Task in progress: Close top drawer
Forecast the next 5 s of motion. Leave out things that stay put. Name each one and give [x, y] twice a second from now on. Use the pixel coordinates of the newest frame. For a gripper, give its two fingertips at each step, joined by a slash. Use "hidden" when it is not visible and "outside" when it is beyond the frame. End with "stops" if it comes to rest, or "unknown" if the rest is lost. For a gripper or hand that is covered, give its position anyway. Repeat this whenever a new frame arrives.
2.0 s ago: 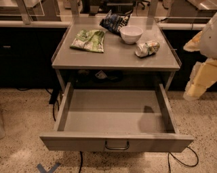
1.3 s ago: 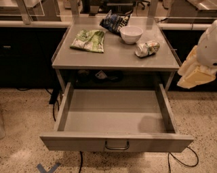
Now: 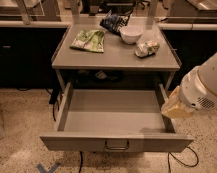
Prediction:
gray drawer with metal handle: [116, 116] [116, 116] [116, 116] [116, 116] [116, 116] [116, 116] [116, 116] [116, 112] [116, 108] [116, 108] [116, 104]
robot gripper with yellow fingers: [162, 109]/[162, 113] [150, 123]/[150, 128] [138, 138]/[137, 142] [129, 148]/[129, 152] [127, 151]/[127, 154] [126, 152]/[126, 156] [125, 147]/[124, 151] [123, 140]/[122, 143] [123, 137]/[122, 140] [122, 134]/[122, 137] [124, 130]/[123, 133]

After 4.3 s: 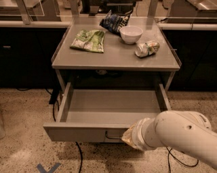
gray drawer with metal handle: [116, 108] [116, 106] [116, 103] [116, 100] [116, 98] [116, 96] [116, 96] [115, 90] [115, 89] [115, 88] [115, 86]
robot gripper with yellow fingers: [123, 137]/[122, 140] [123, 131]/[122, 134] [123, 127]/[123, 130] [124, 124]/[123, 126] [125, 121]/[124, 123] [127, 118]/[126, 120] [127, 115]/[127, 117] [131, 106]/[130, 108] [132, 103]/[131, 105] [133, 103]/[132, 105] [134, 100]/[133, 102]

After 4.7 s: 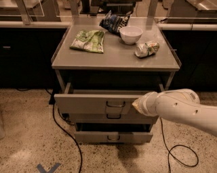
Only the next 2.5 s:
gray drawer with metal handle: [115, 87] [115, 85] [115, 84] [115, 83] [115, 80] [115, 77]
robot gripper with yellow fingers: [133, 102]/[132, 104] [134, 99]/[134, 101] [132, 98]/[131, 100] [128, 97]/[128, 98] [129, 92]/[128, 93] [129, 89]/[128, 90]

